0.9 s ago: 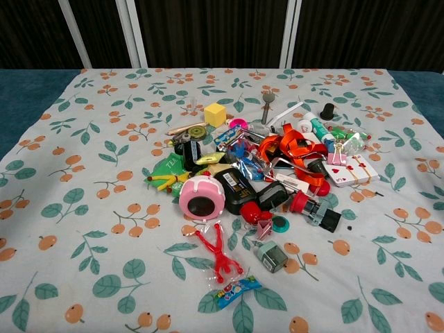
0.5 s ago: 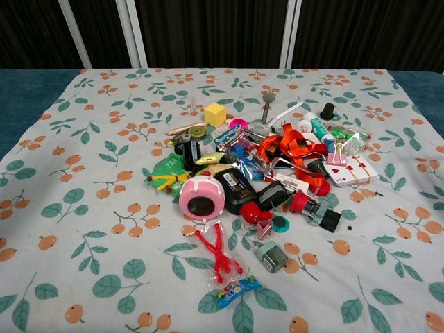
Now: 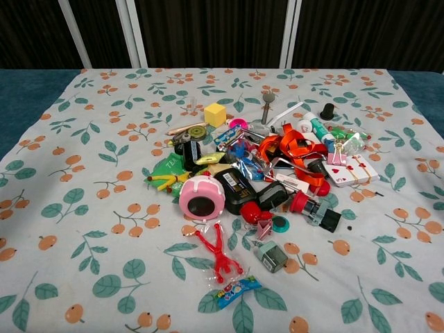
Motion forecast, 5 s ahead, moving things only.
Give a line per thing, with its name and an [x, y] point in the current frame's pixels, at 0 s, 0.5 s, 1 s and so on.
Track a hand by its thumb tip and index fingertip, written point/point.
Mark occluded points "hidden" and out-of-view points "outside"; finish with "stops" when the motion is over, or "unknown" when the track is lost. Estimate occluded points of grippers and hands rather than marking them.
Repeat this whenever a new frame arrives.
red emergency stop push-button switch: [315, 211] [315, 211] [315, 211] [315, 211] [315, 211] [315, 211] [315, 211] [314, 211] [316, 206] [326, 172] [374, 71]
five-fingered robot hand: outside outside [417, 220]/[397, 157] [358, 239]/[346, 187] [332, 237]/[328, 198] [311, 227]/[313, 197] [303, 219]/[306, 197] [303, 217]/[311, 201] [305, 211]/[314, 197] [318, 179]/[327, 161] [369, 69]/[380, 53]

